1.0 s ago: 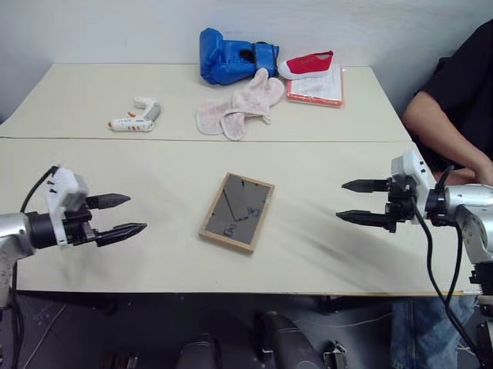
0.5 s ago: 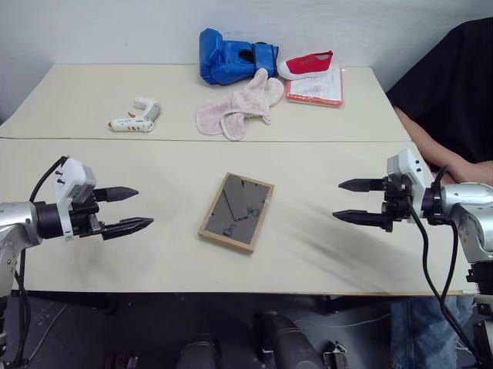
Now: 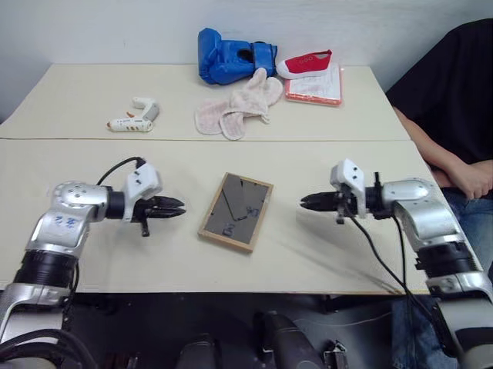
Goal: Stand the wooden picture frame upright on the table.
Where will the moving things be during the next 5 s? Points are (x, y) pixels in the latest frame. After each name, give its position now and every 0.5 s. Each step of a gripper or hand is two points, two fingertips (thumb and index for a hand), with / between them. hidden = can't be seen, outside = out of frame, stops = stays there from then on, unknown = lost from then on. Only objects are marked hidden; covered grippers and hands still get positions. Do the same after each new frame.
wooden picture frame: (236, 212) (238, 214) (248, 218) (251, 218) (241, 215) (237, 207) (241, 197) (241, 195) (239, 191) (240, 187) (229, 182)
left gripper: (185, 204)/(186, 211) (204, 224)/(203, 228) (199, 234)/(203, 240) (228, 234)/(225, 236) (246, 228)/(243, 236) (239, 228)/(236, 233) (242, 222)/(239, 227) (240, 221)/(236, 226) (237, 218)/(234, 223) (240, 214)/(236, 219) (218, 204)/(219, 214)
right gripper: (300, 199)/(300, 204) (279, 202)/(278, 204) (280, 205)/(279, 208) (275, 218)/(275, 221) (268, 221)/(268, 224) (283, 206)/(281, 222) (248, 176)/(243, 207) (248, 184)/(243, 224) (303, 145)/(295, 187) (260, 158)/(256, 178) (248, 167)/(248, 174)
person's hand: (488, 176)/(489, 191) (488, 175)/(489, 191) (488, 175)/(489, 191) (491, 182)/(491, 199) (491, 188)/(491, 208) (490, 181)/(491, 199) (489, 181)/(491, 197) (489, 178)/(490, 195) (487, 176)/(488, 193) (481, 174)/(481, 191) (478, 173)/(479, 190)

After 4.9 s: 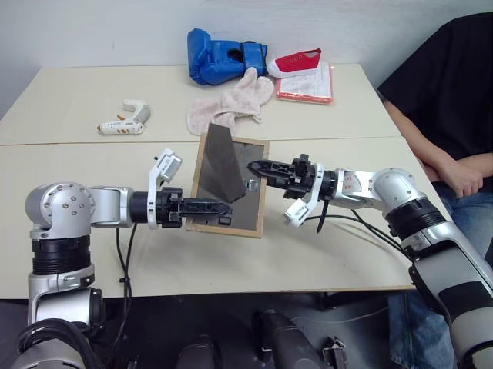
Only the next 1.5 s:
wooden picture frame: (228, 185) (233, 168) (235, 178) (241, 186)
left gripper: (232, 209)/(229, 214) (160, 184)/(178, 211) (168, 185)/(184, 214) (173, 184)/(189, 214)
right gripper: (247, 166)/(248, 172) (252, 170)/(247, 180) (255, 190)/(248, 208) (277, 206)/(272, 234)
person's hand: (478, 173)/(479, 190) (478, 175)/(478, 192) (481, 177)/(481, 193) (488, 181)/(490, 198)

